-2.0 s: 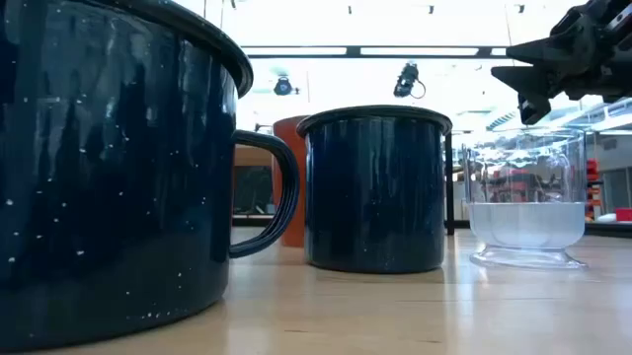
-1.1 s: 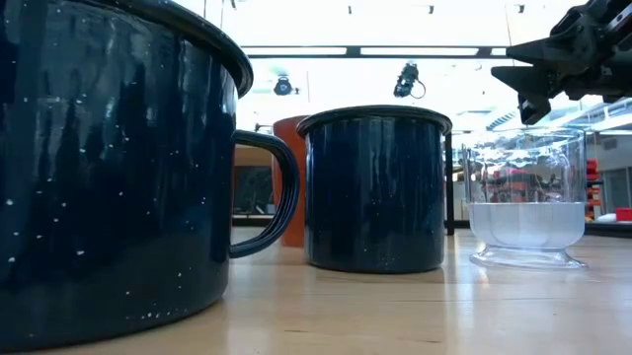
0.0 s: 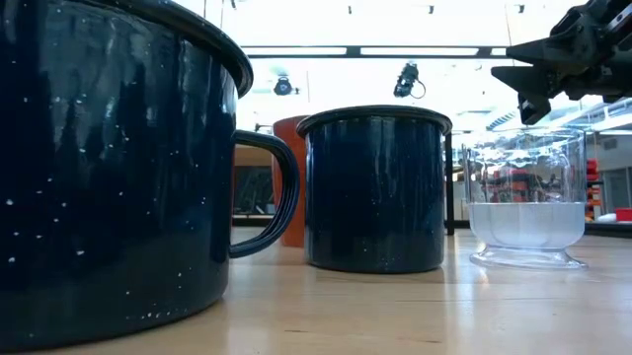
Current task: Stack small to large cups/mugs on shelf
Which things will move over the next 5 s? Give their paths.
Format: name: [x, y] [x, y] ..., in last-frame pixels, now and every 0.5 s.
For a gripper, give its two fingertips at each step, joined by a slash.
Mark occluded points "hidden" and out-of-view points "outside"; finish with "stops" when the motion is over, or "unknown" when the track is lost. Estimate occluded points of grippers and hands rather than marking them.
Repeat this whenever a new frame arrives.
robot's left gripper: [181, 122]/[181, 119] [183, 99]/[183, 91] [163, 24]/[157, 16] [160, 40]/[155, 30] [141, 50]/[137, 35] [137, 73]/[135, 51] [134, 88]/[132, 68] [130, 96]/[129, 78] [126, 116]/[124, 102] [124, 127]/[122, 124] [124, 125]/[123, 125]

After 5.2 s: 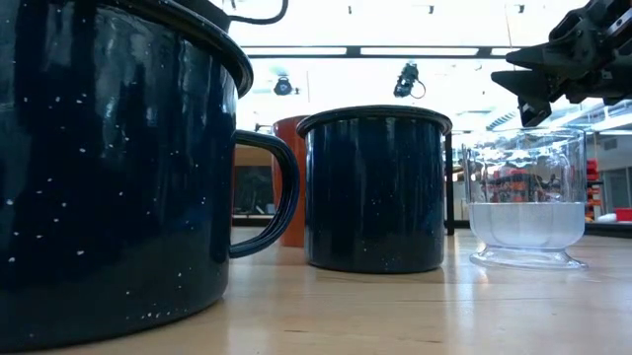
purple translucent cup: hidden [188, 55] [212, 56] [237, 58] [253, 60] [269, 62] [247, 82] stops
robot's left gripper: [128, 123]/[128, 122] [170, 84]/[170, 83] [191, 64]/[191, 64] [225, 55]/[225, 54] [252, 63]/[252, 63] [261, 61]/[261, 61] [236, 84]/[236, 84] [238, 74]/[239, 74] stops

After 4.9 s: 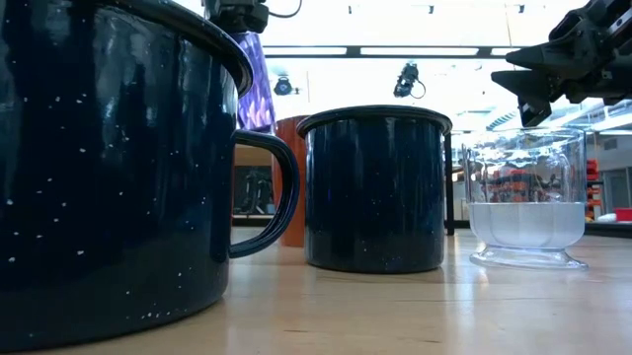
robot's right gripper: [504, 61]/[490, 79] [504, 61]/[490, 79] [504, 61]/[490, 79] [504, 63]/[490, 81] [504, 63]/[490, 81] [504, 64]/[490, 81] [502, 11]/[489, 33] [397, 50]/[400, 60] [319, 75]/[325, 80] [283, 85]/[292, 95] [268, 96]/[274, 103]

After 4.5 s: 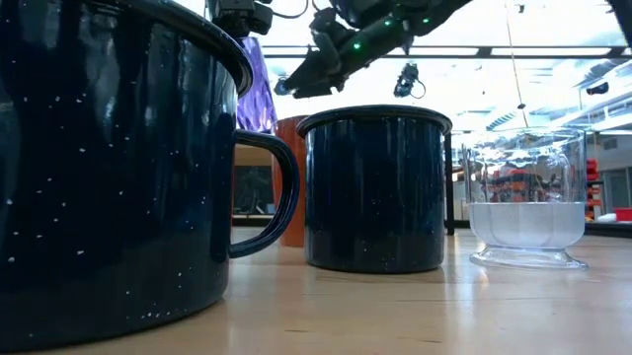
purple translucent cup: [249, 87] [248, 87] [248, 87] [248, 87] [247, 87] [247, 87] [249, 88] [248, 82] [241, 74] [233, 79] [230, 85]
robot's left gripper: [240, 83]/[240, 82] [240, 83]/[240, 82] [240, 83]/[240, 82] [240, 83]/[240, 82] [239, 83]/[240, 82] [241, 70]/[243, 63] [233, 29]/[236, 21] outside outside outside outside
robot's right gripper: [283, 85]/[292, 95] [268, 96]/[274, 103] [252, 111]/[262, 120] [244, 108]/[254, 115] [241, 107]/[251, 115] [242, 107]/[252, 115] [246, 106]/[256, 115] [243, 99]/[254, 111] [229, 85]/[241, 101] [225, 91]/[238, 106] [220, 96]/[234, 111]

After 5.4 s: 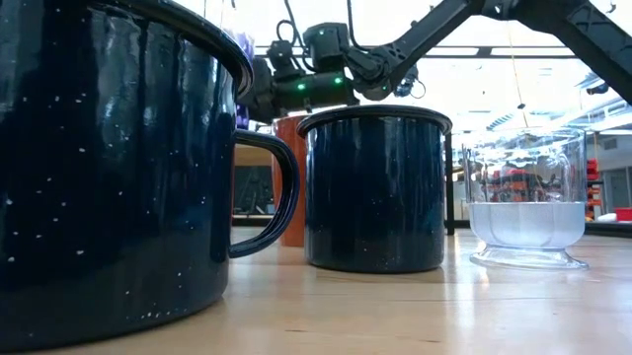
purple translucent cup: [229, 85] [230, 86] [230, 91] [232, 94] [233, 98] stops
robot's right gripper: [219, 96]/[234, 110] [221, 100]/[236, 114] [222, 107]/[237, 120] [222, 113]/[240, 127] [224, 114]/[240, 128] [225, 112]/[241, 124] [233, 110]/[248, 120] [249, 122]/[260, 131] [251, 114]/[259, 125] [250, 112]/[257, 123] [247, 108]/[254, 120]

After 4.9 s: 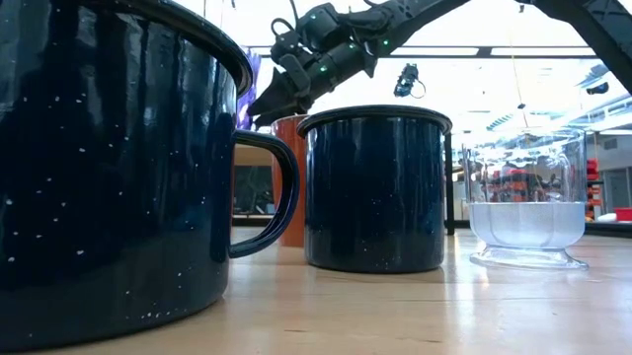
robot's left gripper: outside outside [182, 19]/[180, 15] [169, 38]/[168, 35] [176, 53]/[174, 50] [174, 61]/[174, 60] [181, 88]/[181, 87] [175, 91]/[175, 90] [171, 108]/[171, 108] stops
robot's right gripper: [248, 110]/[255, 121] [249, 110]/[256, 121] [278, 80]/[281, 98] [271, 44]/[264, 73] [260, 17]/[256, 55] [249, 5]/[253, 44] [229, 16]/[238, 57] outside/[230, 44] outside/[236, 44] [269, 47]/[278, 80] [329, 83]/[317, 99]

